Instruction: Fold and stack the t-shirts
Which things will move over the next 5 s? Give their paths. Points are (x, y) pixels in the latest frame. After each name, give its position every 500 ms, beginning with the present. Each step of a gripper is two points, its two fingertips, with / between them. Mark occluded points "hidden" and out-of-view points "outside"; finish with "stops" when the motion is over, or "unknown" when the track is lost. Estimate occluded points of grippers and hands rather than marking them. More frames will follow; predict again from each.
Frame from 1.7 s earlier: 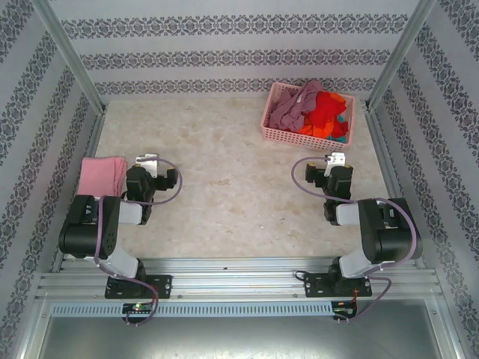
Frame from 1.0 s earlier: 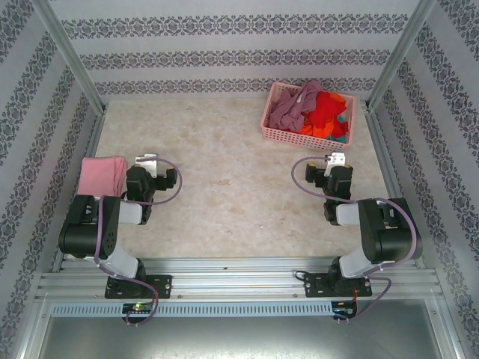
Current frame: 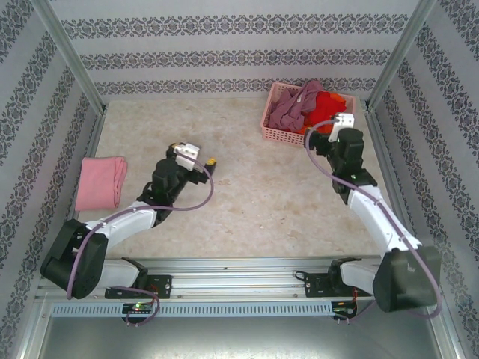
mauve t-shirt with star print: (294, 107) (295, 107) (296, 107) (299, 107) (301, 107) (306, 108) (316, 108) (316, 108) (315, 109) (315, 109) (315, 103)
pink laundry basket of clothes: (308, 116) (308, 116) (309, 116) (311, 116) (313, 116) (317, 115) (331, 114) (333, 113) stops
robot's left gripper: (184, 146)/(210, 157) (202, 157)/(225, 172) (193, 164)/(217, 178) (190, 166)/(215, 180) (190, 166)/(214, 180) (189, 167)/(213, 180) (188, 169)/(213, 182) (187, 169)/(212, 182) (189, 170)/(213, 184) (192, 173)/(216, 187) (194, 172)/(217, 186)
robot's right gripper: (312, 130)/(340, 132) (265, 117)/(291, 115) (262, 119)/(285, 117) (275, 125)/(298, 122) (259, 116)/(282, 114) (274, 126)/(294, 123) (292, 130)/(311, 127) (294, 122)/(313, 121) (298, 103)/(321, 106) (320, 114)/(340, 119) (329, 106)/(329, 106)

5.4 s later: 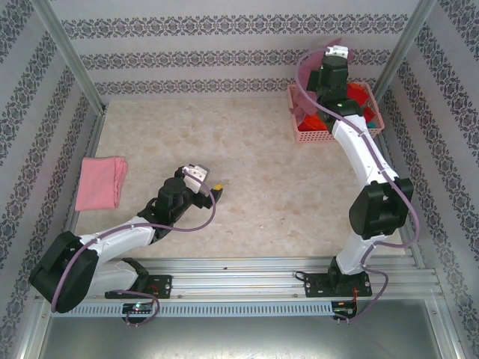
mauve t-shirt with star print: (314, 85) (279, 101) (244, 116) (214, 132) (202, 147) (189, 163) (188, 164) (188, 163) (195, 140) (207, 124) (210, 174)
robot's left gripper: (195, 170)/(218, 184) (189, 169)/(214, 181) (166, 168)/(192, 172) (172, 145)/(198, 150) (190, 136)/(190, 136) (170, 144)/(170, 144) (164, 150)/(164, 150) (163, 151)/(164, 151) (164, 122)/(164, 122) (160, 95)/(160, 95) (154, 191)/(170, 175)
robot's right gripper: (327, 70)/(327, 71) (294, 55)/(294, 55) (234, 82)/(235, 82) (215, 106)/(215, 106) (207, 125)/(227, 116) (235, 166)/(253, 164) (227, 178)/(237, 177) (230, 171)/(231, 171) (248, 126)/(248, 126) (271, 93)/(271, 93) (268, 168)/(286, 171)

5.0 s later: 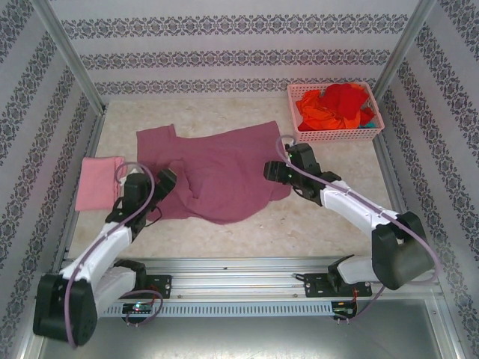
robot's left gripper: (155, 191)/(171, 174) (138, 209)/(152, 191) (148, 197)/(163, 184) (137, 210)/(152, 199) (140, 214)/(152, 205) (147, 206)/(147, 206) (142, 198)/(142, 198) (136, 187)/(137, 186) (137, 180)/(137, 180) stops
robot's right gripper: (268, 168)/(286, 171) (275, 174)/(291, 180) (278, 184)/(293, 190) (278, 186)/(293, 193) (282, 184)/(296, 191) (287, 183)/(300, 190) (280, 192)/(290, 198) (276, 163)/(276, 163) (269, 194)/(278, 199) (267, 202)/(271, 203) (271, 184)/(271, 184)

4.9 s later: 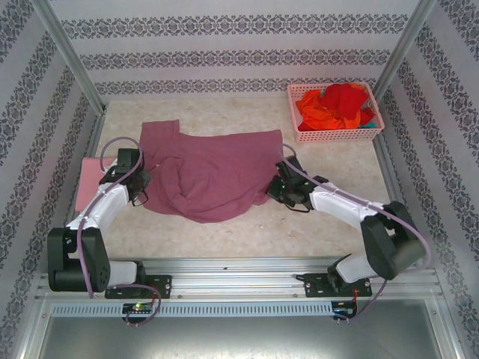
mauve t-shirt with star print: (207, 172) (202, 161) (202, 159) (203, 159) (204, 159) (204, 159) (204, 159) (205, 160) (203, 158) (205, 165) (206, 165)
robot's left gripper: (139, 182)/(139, 182) (132, 165)/(132, 165) (136, 164)/(137, 164) (138, 165)/(138, 165) (141, 168)/(141, 168) (141, 168)/(141, 168) (141, 168)/(141, 168) (139, 165)/(139, 165) stops
robot's right gripper: (271, 192)/(271, 192) (270, 155)/(270, 155) (259, 140)/(259, 141) (266, 156)/(278, 160) (263, 170)/(273, 174) (265, 168)/(271, 172) (266, 166)/(266, 166) (275, 162)/(275, 162) (277, 165)/(277, 165) (265, 187)/(271, 190) (265, 187)/(273, 190)

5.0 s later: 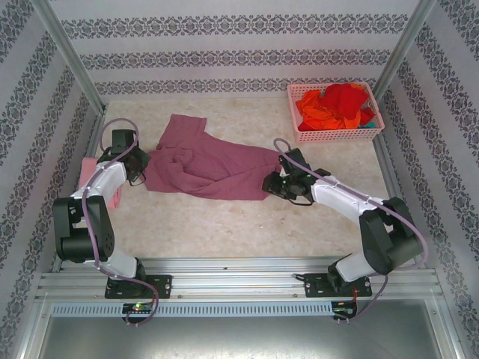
mauve t-shirt with star print: (206, 165) (206, 165) (209, 162) (215, 161) (221, 167) (220, 134) (215, 86) (195, 123) (204, 159) (208, 167) (212, 178)
robot's left gripper: (140, 164)/(140, 164) (141, 165)/(141, 165) (136, 162)/(136, 162) (117, 157)/(117, 157) (128, 166)/(128, 165) (131, 108)/(131, 108) (88, 27)/(88, 27) (104, 130)/(104, 130) (128, 196)/(128, 196) (125, 194)/(126, 194) (103, 168)/(103, 168)
robot's right gripper: (265, 187)/(273, 190) (266, 190)/(272, 192) (271, 173)/(272, 173) (305, 163)/(305, 163) (295, 152)/(295, 152) (279, 90)/(279, 90) (296, 7)/(296, 7) (287, 124)/(287, 124) (286, 185)/(286, 185) (293, 183)/(293, 183) (314, 162)/(314, 162)

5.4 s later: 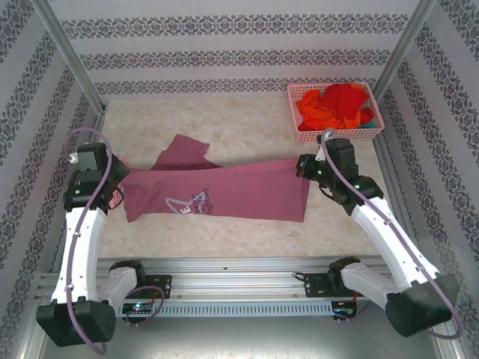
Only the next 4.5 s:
mauve t-shirt with star print: (215, 186) (219, 183) (214, 120) (207, 129) (199, 138) (203, 164) (204, 173) (204, 173) (204, 173) (202, 162)
robot's left gripper: (113, 168)/(113, 168) (124, 164)/(124, 164) (117, 81)/(117, 81) (75, 28)/(75, 28) (116, 163)/(116, 163) (128, 204)/(128, 204) (118, 230)/(131, 210) (127, 203)/(145, 182) (131, 184)/(149, 168) (134, 167)/(152, 151)
robot's right gripper: (300, 160)/(300, 160) (288, 144)/(288, 144) (269, 56)/(269, 56) (295, 11)/(295, 11) (275, 156)/(275, 156) (286, 191)/(286, 191) (287, 198)/(302, 206) (270, 172)/(289, 176) (249, 156)/(265, 161) (259, 140)/(274, 147)

